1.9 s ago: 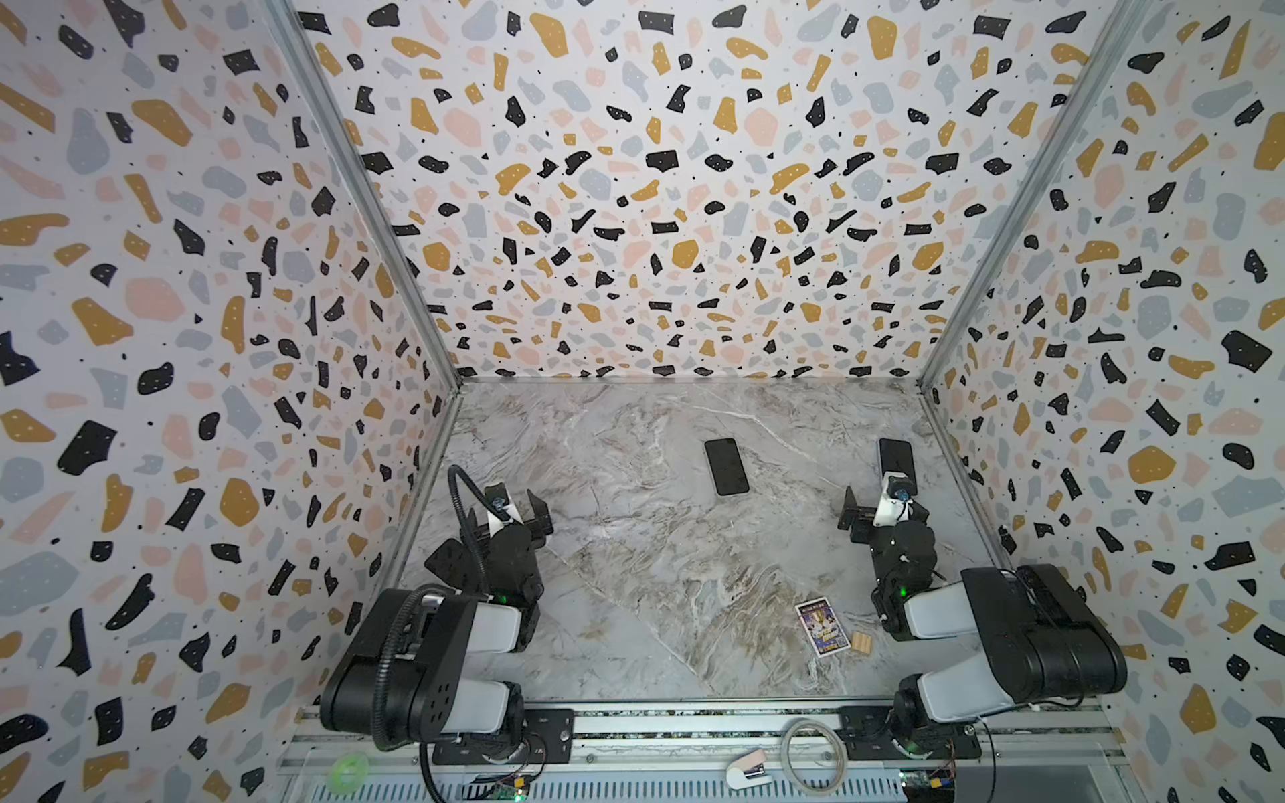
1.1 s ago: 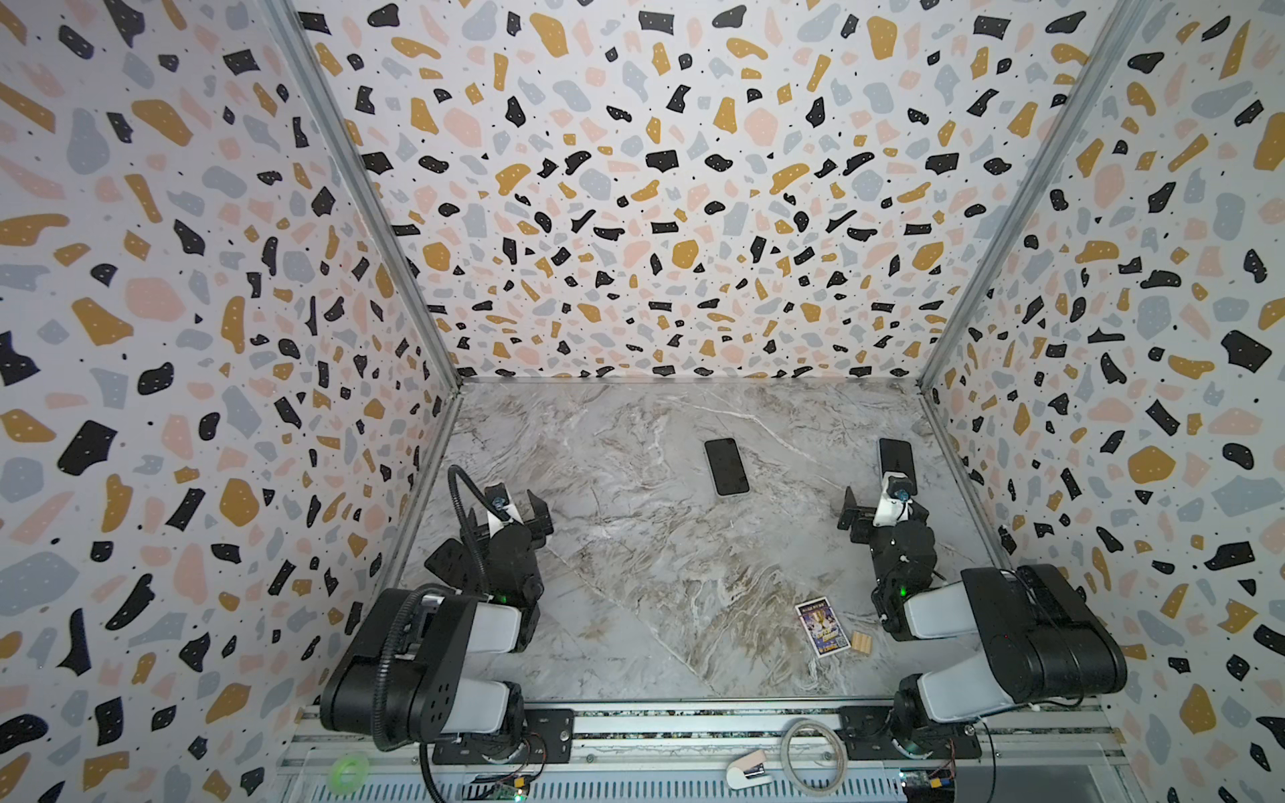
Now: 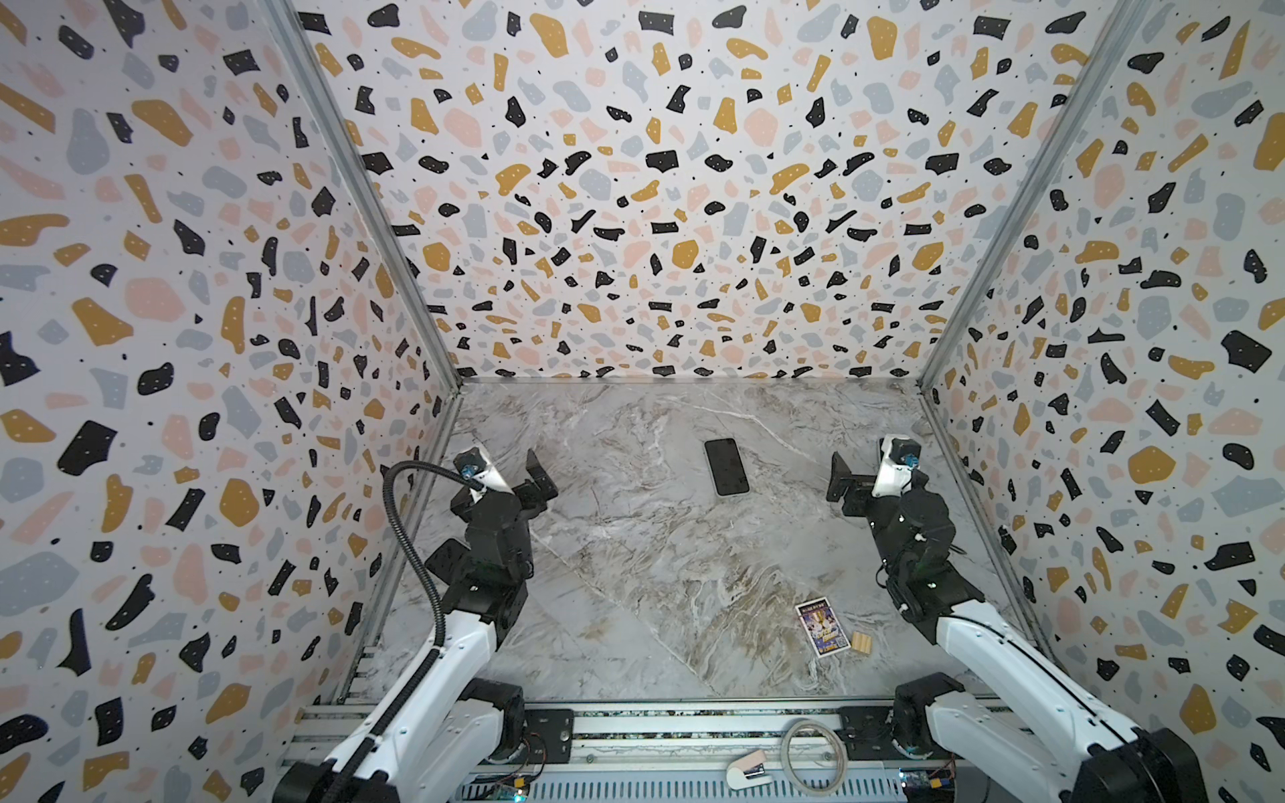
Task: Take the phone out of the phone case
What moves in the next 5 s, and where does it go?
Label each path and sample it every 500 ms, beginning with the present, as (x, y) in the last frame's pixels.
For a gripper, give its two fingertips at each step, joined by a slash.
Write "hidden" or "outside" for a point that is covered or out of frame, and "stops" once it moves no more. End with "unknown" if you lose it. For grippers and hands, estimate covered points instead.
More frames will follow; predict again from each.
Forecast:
robot's left gripper: (476, 477)/(530, 454) (536, 499)/(586, 486) (547, 515)/(598, 507) (546, 516)/(597, 509) (544, 516)/(596, 509) (543, 515)/(595, 508) (540, 514)/(593, 506) (540, 514)/(592, 506) (539, 513)/(592, 506) (564, 517)/(610, 505) (602, 514)/(634, 493)
robot's right gripper: (836, 455)/(890, 458) (776, 501)/(825, 498) (730, 500)/(779, 494) (705, 485)/(750, 477) (710, 491)/(753, 484) (709, 490)/(752, 483) (710, 492)/(751, 485) (706, 477)/(742, 472) (709, 471)/(741, 467) (711, 474)/(743, 469) (719, 480)/(752, 475)

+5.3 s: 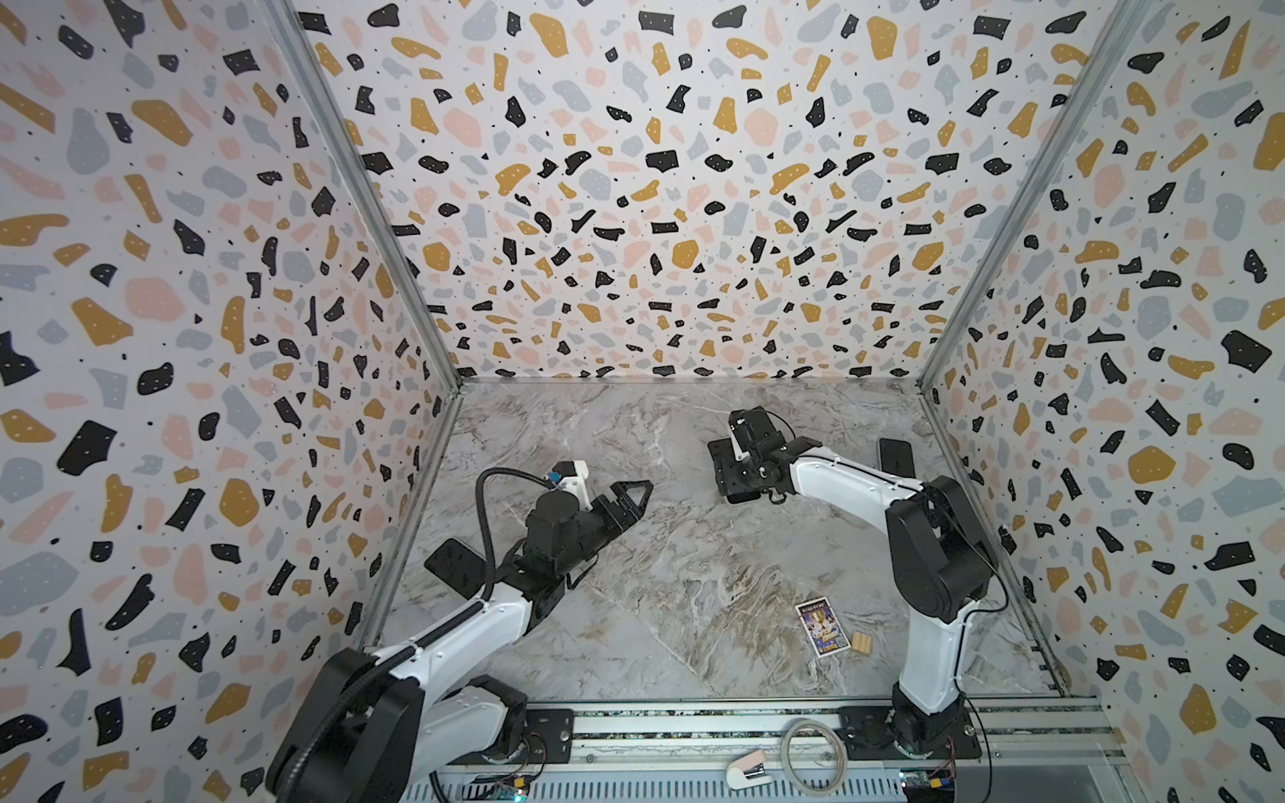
black phone in a pale case: (733, 470) (708, 483) (695, 500) (696, 501) (696, 501) (695, 500) (694, 493) (676, 471) (660, 452) (642, 456) (642, 458)
robot's left gripper: (623, 509)/(650, 486) (651, 506)/(671, 479) (662, 506)/(677, 482) (666, 502)/(677, 485) (670, 496)/(676, 486) (673, 493)/(675, 489) (675, 482)/(676, 480) (652, 460)/(654, 458) (626, 442)/(627, 441) (607, 450)/(606, 449) (609, 454)/(608, 453)
robot's right gripper: (716, 478)/(749, 472) (688, 494)/(721, 480) (682, 514)/(713, 496) (681, 519)/(710, 500) (680, 521)/(710, 502) (681, 519)/(710, 500) (687, 513)/(718, 493) (715, 509)/(748, 482) (724, 553)/(735, 524) (696, 546)/(699, 522) (686, 528)/(685, 509)

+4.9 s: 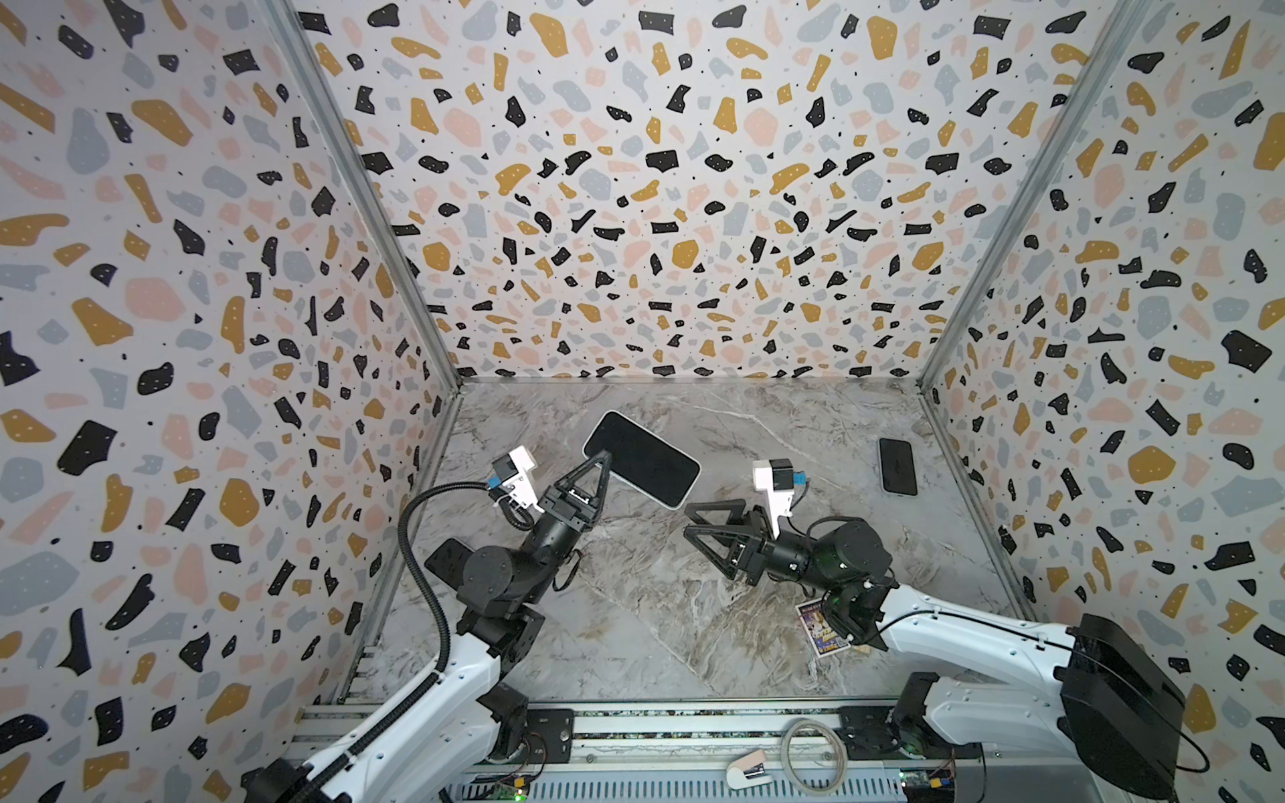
black phone in a pale case: (642, 458) (642, 458) (647, 461) (652, 463) (653, 464) (657, 468) (658, 470) (661, 472) (665, 479) (679, 491) (697, 487)
robot's left gripper: (608, 453)/(607, 452) (609, 454)/(608, 453) (611, 454)/(611, 453) (617, 459)/(616, 458) (616, 458)/(616, 457) (624, 461)/(623, 459) (629, 464)/(629, 461) (631, 462)/(631, 459) (634, 468)/(635, 465) (647, 477)/(649, 475) (668, 467)/(669, 466)
robot's right gripper: (687, 530)/(687, 510) (683, 521)/(681, 510) (680, 521)/(678, 512) (681, 518)/(679, 510) (680, 515)/(679, 512) (678, 521)/(678, 518) (679, 524)/(681, 520) (679, 525)/(681, 521) (681, 528)/(684, 523) (710, 552)/(732, 517) (769, 527)/(778, 512)

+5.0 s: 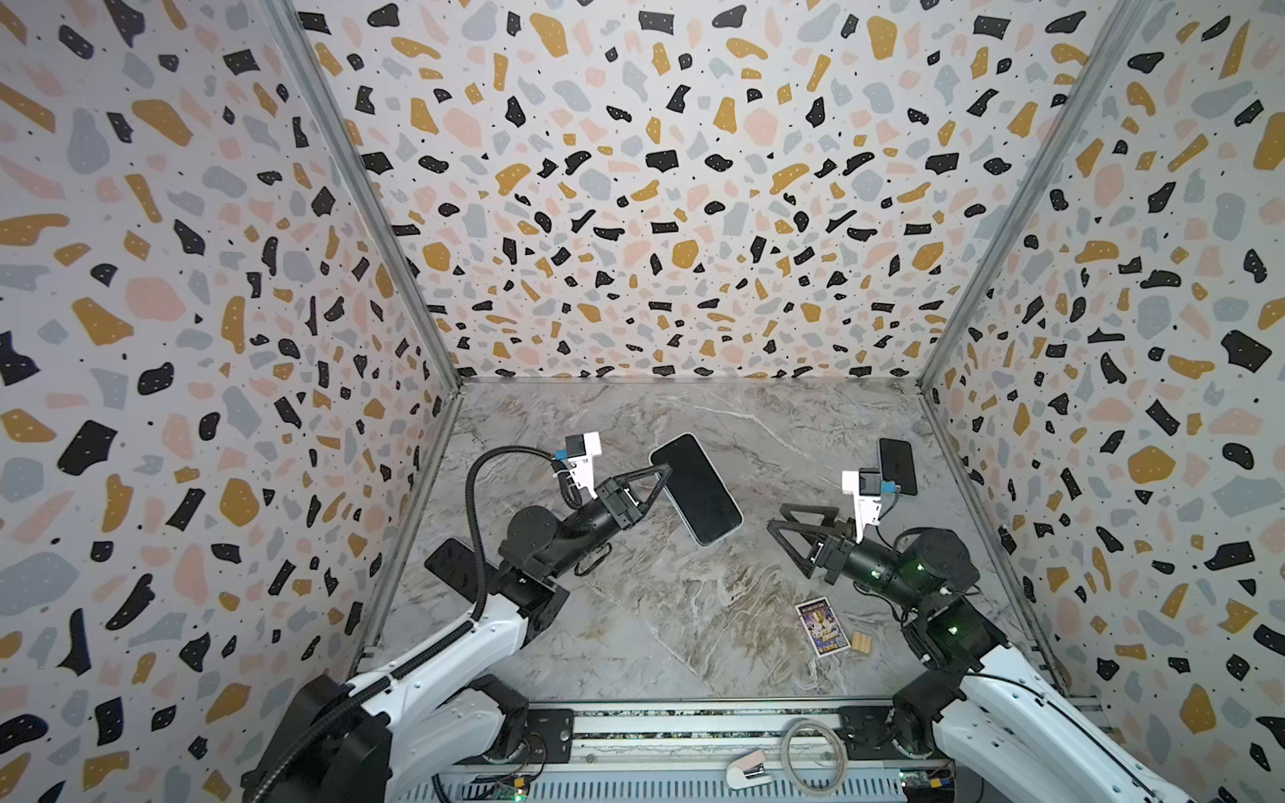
black phone in a pale case: (697, 488) (701, 482) (701, 480) (701, 480) (701, 480) (703, 480) (708, 479) (721, 455) (739, 424) (753, 411) (759, 410)
robot's left gripper: (667, 468)/(668, 467) (672, 460)/(671, 460) (671, 459)/(670, 459) (672, 460)/(670, 460) (672, 460)/(670, 460) (674, 461)/(673, 461) (679, 462)/(677, 461) (691, 438)/(688, 437) (717, 401)/(714, 399) (730, 390)/(727, 388) (736, 389)/(733, 387)
robot's right gripper: (770, 526)/(780, 510) (765, 528)/(759, 515) (753, 531)/(747, 520) (750, 524)/(746, 519) (749, 521)/(747, 519) (752, 519)/(751, 517) (756, 522)/(754, 519) (767, 501)/(765, 498) (786, 465)/(784, 462) (796, 454)/(795, 451) (802, 454)/(801, 451)

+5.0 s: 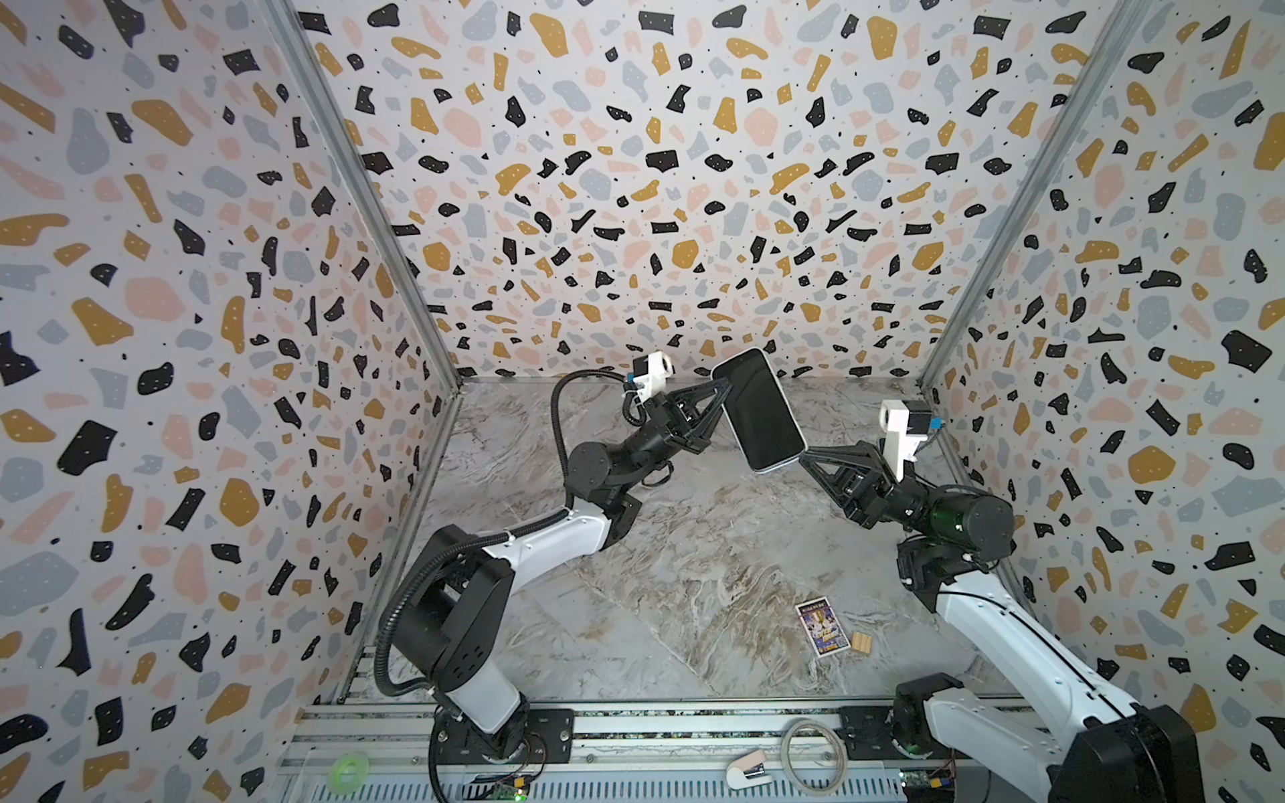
black phone in a pale case: (759, 410) (761, 406) (768, 420) (773, 433) (771, 442) (770, 451) (769, 458) (769, 461) (771, 463) (771, 472) (771, 481)
robot's left gripper: (737, 389)/(734, 387) (739, 386)/(736, 384) (747, 396)/(744, 395) (751, 408)/(751, 407) (752, 426)/(753, 424) (752, 426)/(754, 425) (750, 431)/(752, 429) (752, 436)/(753, 435) (751, 436)/(753, 435) (755, 447)/(756, 445) (755, 456)/(757, 454)
robot's right gripper: (801, 454)/(800, 451) (801, 450)/(801, 448) (811, 466)/(806, 452) (823, 499)/(816, 486) (796, 538)/(788, 528) (780, 542)/(777, 540) (782, 530)/(778, 528) (784, 522)/(780, 521) (785, 519)/(782, 519) (787, 515)/(783, 516) (789, 526)/(787, 526)

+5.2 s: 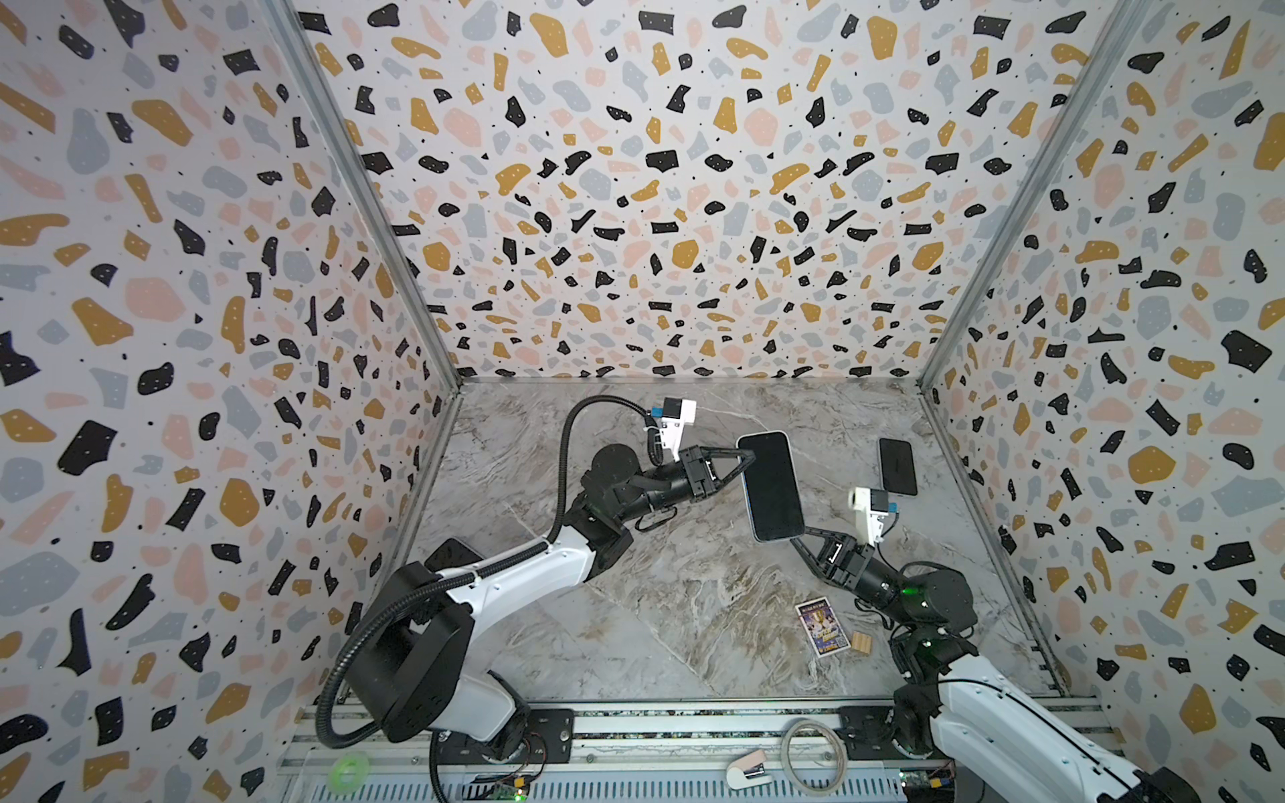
robot's left gripper: (754, 459)/(755, 458) (754, 466)/(756, 464) (756, 475)/(762, 467) (738, 479)/(759, 472) (697, 446)/(739, 456) (737, 485)/(787, 545) (768, 519)/(792, 577) (773, 514)/(792, 564) (768, 503)/(786, 550) (766, 496)/(784, 540) (772, 500)/(785, 535)

